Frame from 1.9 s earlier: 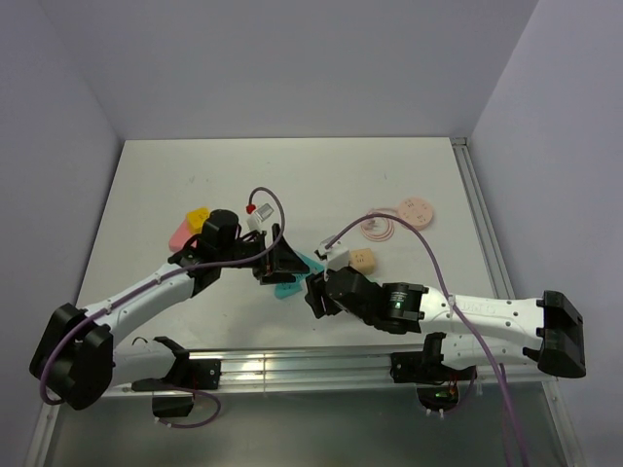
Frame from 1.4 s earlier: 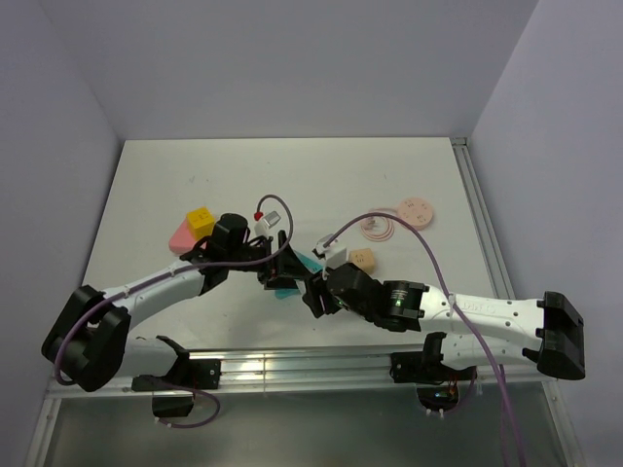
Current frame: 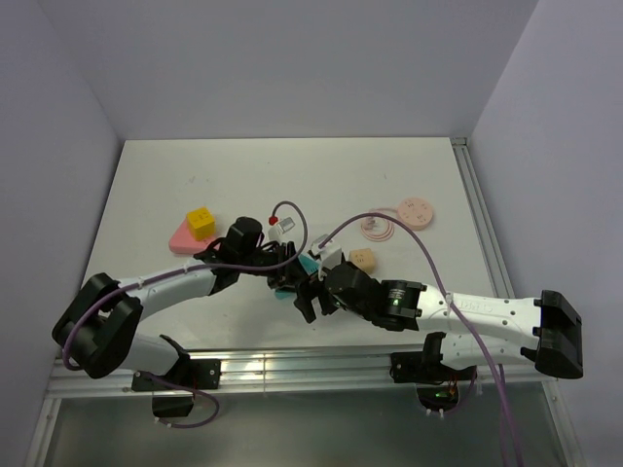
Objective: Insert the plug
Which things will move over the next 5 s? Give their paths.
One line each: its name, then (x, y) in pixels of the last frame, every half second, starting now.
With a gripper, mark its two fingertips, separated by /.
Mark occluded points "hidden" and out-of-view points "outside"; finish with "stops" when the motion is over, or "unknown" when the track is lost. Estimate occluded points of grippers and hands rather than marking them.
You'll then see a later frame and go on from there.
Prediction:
white plug adapter: hidden (295, 275) (291, 270) (288, 264) (286, 260) (286, 258) (286, 258) (292, 263) (300, 270) hidden hidden
robot's left gripper: (311, 289)/(316, 287) (294, 275)/(299, 272) (285, 269)/(289, 267) (283, 262)/(285, 263) (284, 261)/(285, 261) (284, 260)/(284, 260) (284, 260)/(284, 261) (284, 264)/(286, 265) (280, 256)/(288, 257) (270, 256)/(284, 254) (269, 251)/(285, 246)
robot's right gripper: (295, 301)/(321, 283) (295, 294)/(321, 277) (294, 289)/(315, 277) (286, 282)/(300, 276) (280, 274)/(290, 270) (275, 270)/(281, 267) (275, 270)/(280, 267) (283, 273)/(288, 271) (297, 283)/(305, 280) (315, 283)/(325, 279) (317, 274)/(329, 270)

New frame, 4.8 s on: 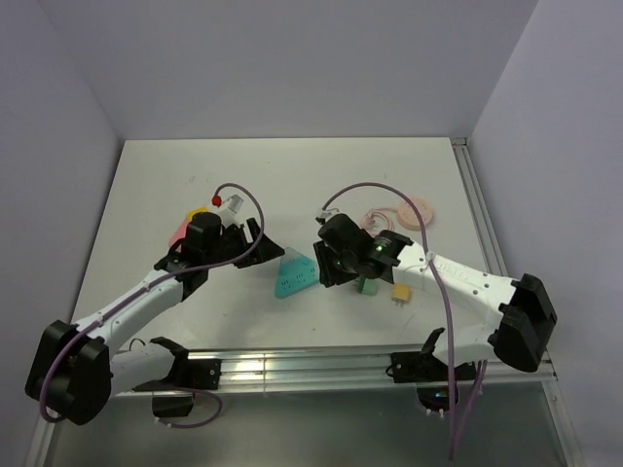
robot's left gripper: (267, 254)/(283, 250) (271, 243)/(288, 238) (282, 239)/(297, 235) (277, 244)/(292, 239) (274, 250)/(290, 244) (277, 254)/(292, 249) (278, 254)/(291, 251) (279, 252)/(291, 249) (278, 251)/(290, 248) (279, 251)/(290, 248) (284, 247)/(295, 246)

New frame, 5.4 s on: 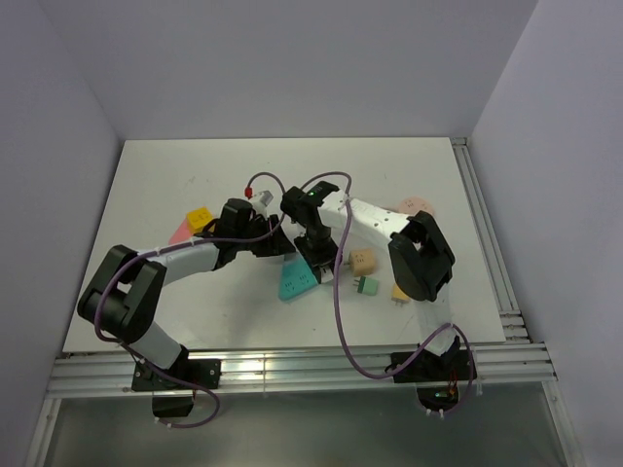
white plug adapter: (325, 273) (322, 275) (319, 276) (317, 277) (302, 276) (294, 269) (299, 256) (302, 251) (304, 251) (307, 247) (309, 236)
robot's left gripper: (285, 250)/(295, 249) (286, 252)/(296, 252) (286, 253)/(296, 253) (284, 245)/(294, 245) (288, 243)/(297, 243) (290, 243)/(298, 243) (292, 238)/(299, 239) (292, 237)/(299, 238) (293, 239)/(300, 240) (296, 239)/(303, 240) (300, 245)/(307, 246)
robot's right gripper: (320, 281)/(331, 277) (319, 278)/(330, 273) (316, 276)/(327, 271) (311, 279)/(322, 274) (295, 289)/(305, 283) (294, 276)/(304, 271) (297, 268)/(308, 264) (303, 261)/(313, 257) (306, 262)/(317, 258) (308, 261)/(319, 258) (312, 255)/(323, 252)

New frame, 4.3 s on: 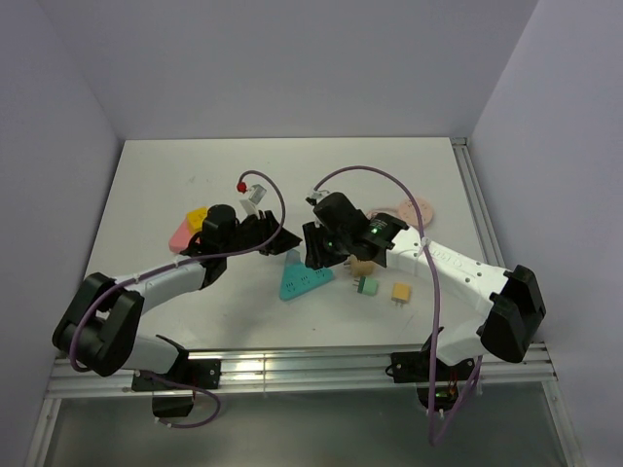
white plug adapter: (306, 251) (308, 240) (311, 232) (317, 238) (323, 244) hidden hidden (332, 280) stops
robot's left gripper: (296, 240)/(302, 241) (299, 242)/(306, 243) (302, 252)/(309, 253) (295, 250)/(301, 250) (280, 245)/(288, 244) (275, 250)/(285, 247) (276, 254)/(287, 251) stops
robot's right gripper: (307, 262)/(318, 259) (311, 261)/(322, 258) (310, 239)/(321, 236) (314, 241)/(325, 238) (325, 257)/(337, 254) (325, 268)/(336, 265) (318, 274)/(329, 270) (324, 288)/(335, 284) (322, 284)/(332, 280) stops

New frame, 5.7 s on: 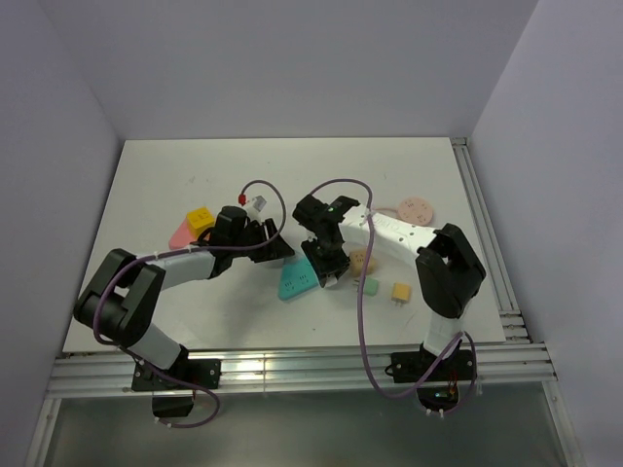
teal triangular power strip: (301, 275) (301, 274) (300, 274) (300, 273) (302, 273) (304, 272) (306, 272) (307, 272) (309, 271) stops
robot's left gripper: (282, 254)/(294, 252) (283, 254)/(295, 252) (285, 252)/(296, 251) (286, 253)/(297, 251) (289, 261)/(302, 258) (293, 262)/(302, 259) (294, 261)/(303, 259) (295, 260)/(303, 259) stops
robot's right gripper: (323, 285)/(333, 280) (322, 284)/(332, 279) (322, 286)/(333, 281) (322, 287)/(332, 283) (321, 287)/(331, 282) (321, 286)/(332, 282) (323, 288)/(333, 284) (326, 285)/(337, 281) (331, 286)/(342, 282) stops

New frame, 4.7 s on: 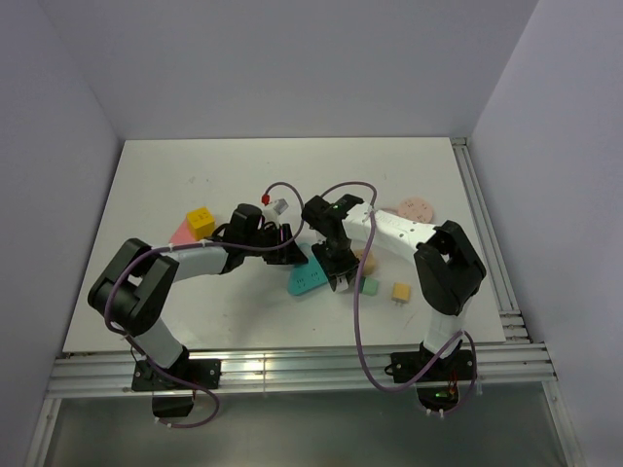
teal triangular power strip: (311, 271) (314, 270) (316, 269) (311, 271) (302, 275) (298, 277) (297, 277) (297, 276) (294, 271) (291, 266) (291, 266)
white plug adapter: (341, 283) (342, 278) (344, 274) hidden hidden hidden hidden hidden hidden hidden (305, 320)
robot's left gripper: (299, 260)/(307, 260) (300, 259)/(308, 259) (304, 259)/(312, 259) (302, 262)/(310, 262) (284, 270)/(294, 268) (263, 270)/(282, 264) (257, 271)/(277, 265) (254, 269)/(275, 263) (249, 267)/(269, 260) (246, 264)/(267, 256) (245, 263)/(266, 256)
robot's right gripper: (334, 288)/(345, 284) (337, 282)/(347, 278) (337, 284)/(348, 279) (336, 272)/(347, 268) (328, 303)/(338, 298) (317, 317)/(328, 312) (315, 323)/(325, 317) (308, 320)/(319, 316) (292, 307)/(303, 303) (292, 297)/(304, 292) (295, 301)/(318, 292)

